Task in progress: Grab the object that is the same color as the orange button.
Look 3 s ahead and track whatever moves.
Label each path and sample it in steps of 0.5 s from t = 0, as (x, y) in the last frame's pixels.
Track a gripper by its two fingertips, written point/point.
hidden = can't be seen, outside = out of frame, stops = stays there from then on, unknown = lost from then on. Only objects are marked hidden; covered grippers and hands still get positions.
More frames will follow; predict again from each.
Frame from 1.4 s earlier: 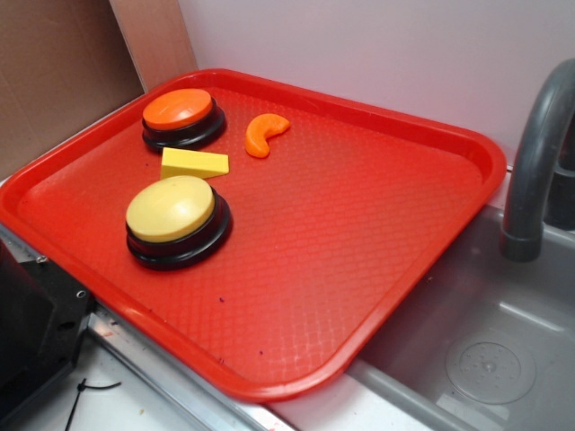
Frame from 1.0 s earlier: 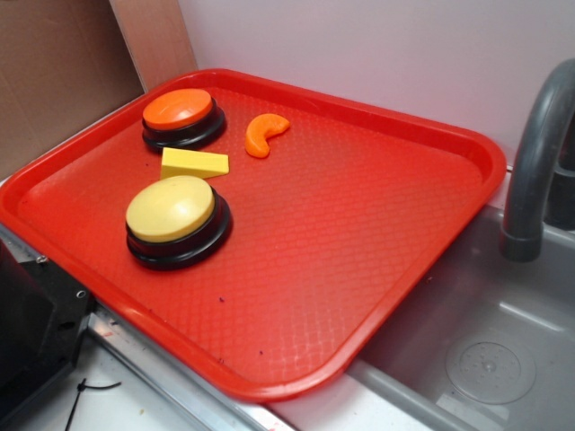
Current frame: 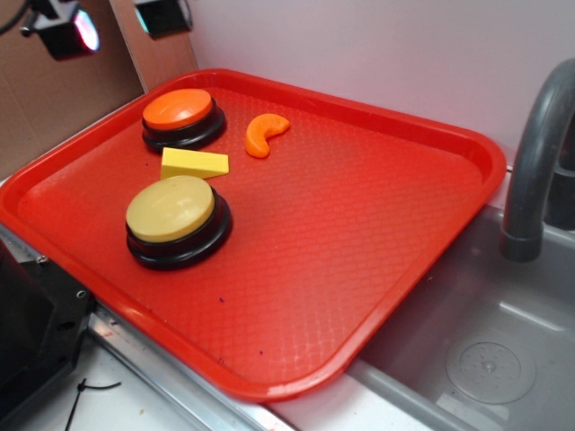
orange toy fruit slice: (264, 133) (264, 133) (264, 133) (269, 134) (276, 135) (257, 139) (243, 101)
robot's right gripper: (96, 57)/(172, 39) (171, 96)/(238, 81) (223, 115)/(283, 101) (249, 142)/(308, 132) (260, 146)/(302, 139) (244, 154)/(276, 150) (225, 71)/(259, 68)

